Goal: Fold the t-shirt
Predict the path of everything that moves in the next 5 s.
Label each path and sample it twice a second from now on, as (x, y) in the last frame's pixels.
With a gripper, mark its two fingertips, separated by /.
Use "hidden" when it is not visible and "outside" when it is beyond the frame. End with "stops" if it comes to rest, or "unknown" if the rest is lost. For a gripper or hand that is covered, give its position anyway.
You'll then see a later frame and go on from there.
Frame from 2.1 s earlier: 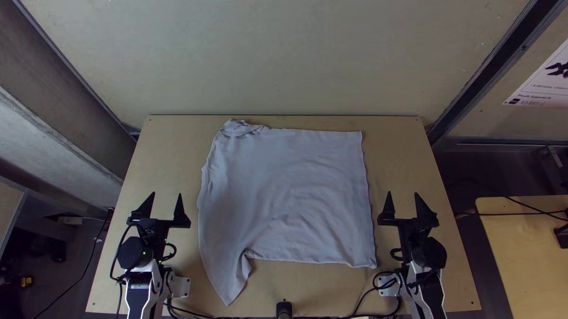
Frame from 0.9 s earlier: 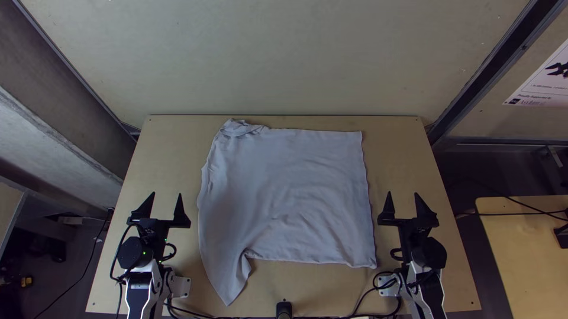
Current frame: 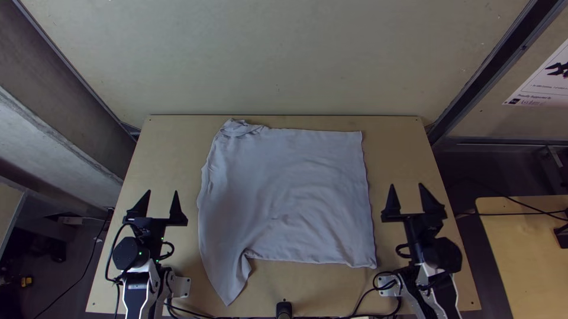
robot's left gripper: (151, 190)/(180, 191) (138, 150)/(170, 152) (149, 105)/(179, 108) (172, 89)/(198, 91) (193, 101)/(215, 101) (205, 114)/(224, 114) (215, 123)/(234, 123) stops
robot's right gripper: (389, 183)/(419, 182) (399, 145)/(434, 144) (393, 102)/(429, 101) (377, 80)/(407, 81) (361, 91)/(385, 95) (358, 96)/(381, 101) (357, 100)/(380, 105) (357, 101)/(379, 106) (351, 117)/(371, 122) (352, 126)/(372, 131) (350, 130)/(370, 135)

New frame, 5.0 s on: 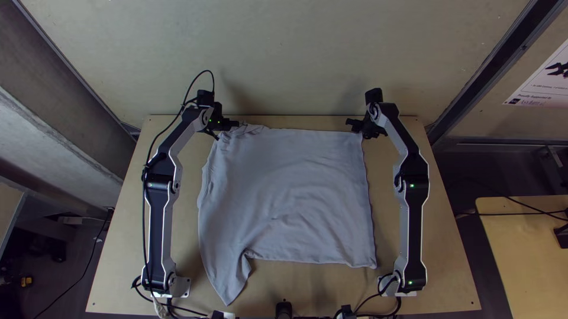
robot's left gripper: (218, 126)/(237, 126) (213, 122)/(232, 121) (206, 115)/(225, 112) (203, 119)/(223, 116) (199, 131)/(219, 128) (196, 146)/(217, 143) (196, 160)/(216, 157) (197, 179)/(217, 177) (196, 178)/(216, 176) (188, 172)/(210, 168) (184, 202)/(209, 202)
robot's right gripper: (350, 130)/(370, 135) (348, 129)/(368, 134) (348, 119)/(367, 125) (350, 117)/(370, 123) (349, 127)/(370, 132) (351, 141)/(373, 145) (353, 149)/(375, 154) (352, 159)/(374, 163) (353, 167)/(375, 171) (367, 156)/(392, 162) (371, 163)/(397, 170)

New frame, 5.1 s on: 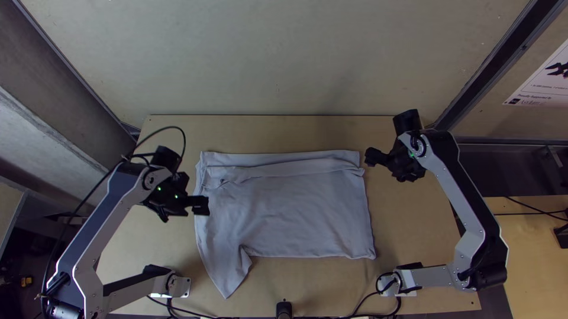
light grey t-shirt: (280, 209) (280, 209) (280, 209) (280, 209) (280, 208) (280, 208) (280, 207) (280, 204) (280, 197) (280, 190) (280, 183)
robot's left gripper: (184, 214)/(209, 214) (187, 251)/(214, 252) (190, 263)/(215, 268) (194, 265)/(219, 273) (197, 257)/(221, 262) (195, 247)/(220, 250) (196, 245)/(221, 248) (194, 232)/(215, 230) (194, 214)/(194, 214) (194, 193)/(194, 193) (198, 178)/(198, 178)
robot's right gripper: (367, 164)/(392, 174) (360, 165)/(383, 178) (358, 168)/(382, 179) (353, 206)/(378, 212) (358, 243)/(383, 243) (360, 257)/(385, 257) (358, 257)/(382, 256) (359, 248)/(382, 246) (364, 227)/(388, 225) (356, 195)/(380, 194) (350, 176)/(373, 175)

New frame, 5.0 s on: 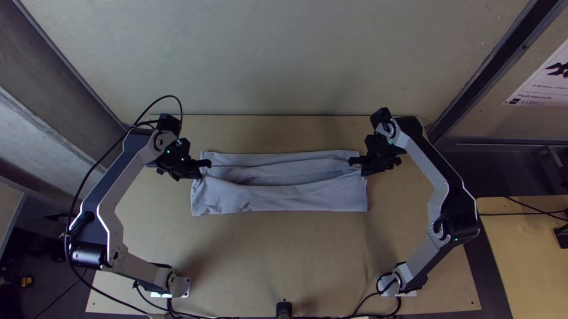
light grey t-shirt: (280, 183) (280, 180) (279, 179) (279, 179) (279, 179) (279, 179) (279, 179) (279, 179) (280, 179) (255, 178) (202, 175)
robot's left gripper: (198, 178)/(198, 178) (203, 160)/(203, 160) (197, 169)/(219, 168) (190, 167)/(211, 165) (177, 168)/(193, 158) (177, 172)/(189, 163) (186, 181)/(197, 172) (209, 182)/(221, 176) (215, 181)/(231, 177) (196, 181)/(213, 175) (124, 172)/(145, 168)
robot's right gripper: (350, 176)/(373, 175) (347, 162)/(370, 161) (343, 162)/(364, 161) (356, 153)/(378, 152) (376, 124)/(402, 124) (385, 111)/(413, 113) (385, 108)/(415, 111) (383, 109)/(413, 113) (378, 109)/(407, 113) (375, 109)/(404, 113) (371, 110)/(399, 113)

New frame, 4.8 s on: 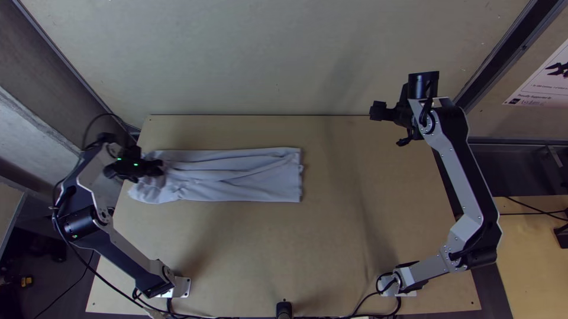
light grey t-shirt: (218, 175) (177, 174) (193, 174) (209, 175) (220, 175) stops
robot's left gripper: (149, 177)/(168, 171) (106, 161)/(132, 162) (128, 142)/(156, 154) (170, 149)/(194, 164) (206, 161)/(228, 174) (254, 164)/(277, 167) (250, 158)/(273, 161) (196, 118)/(223, 121) (136, 106)/(168, 107) (126, 143)/(161, 147) (127, 175)/(162, 178)
robot's right gripper: (374, 108)/(402, 112) (368, 109)/(396, 112) (371, 107)/(399, 111) (380, 107)/(409, 112) (384, 114)/(412, 119) (379, 130)/(407, 134) (384, 122)/(413, 125) (413, 85)/(446, 90) (461, 70)/(504, 77) (455, 134)/(498, 138) (425, 186)/(463, 185)

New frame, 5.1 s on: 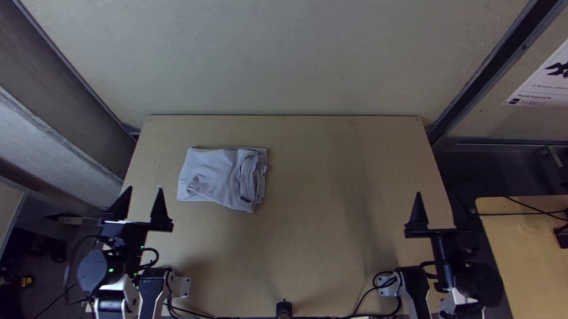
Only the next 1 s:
robot's left gripper: (132, 182)/(166, 184) (153, 194)/(181, 194) (152, 195)/(180, 194)
robot's right gripper: (417, 191)/(453, 189) (383, 193)/(411, 192) (382, 193)/(410, 192)

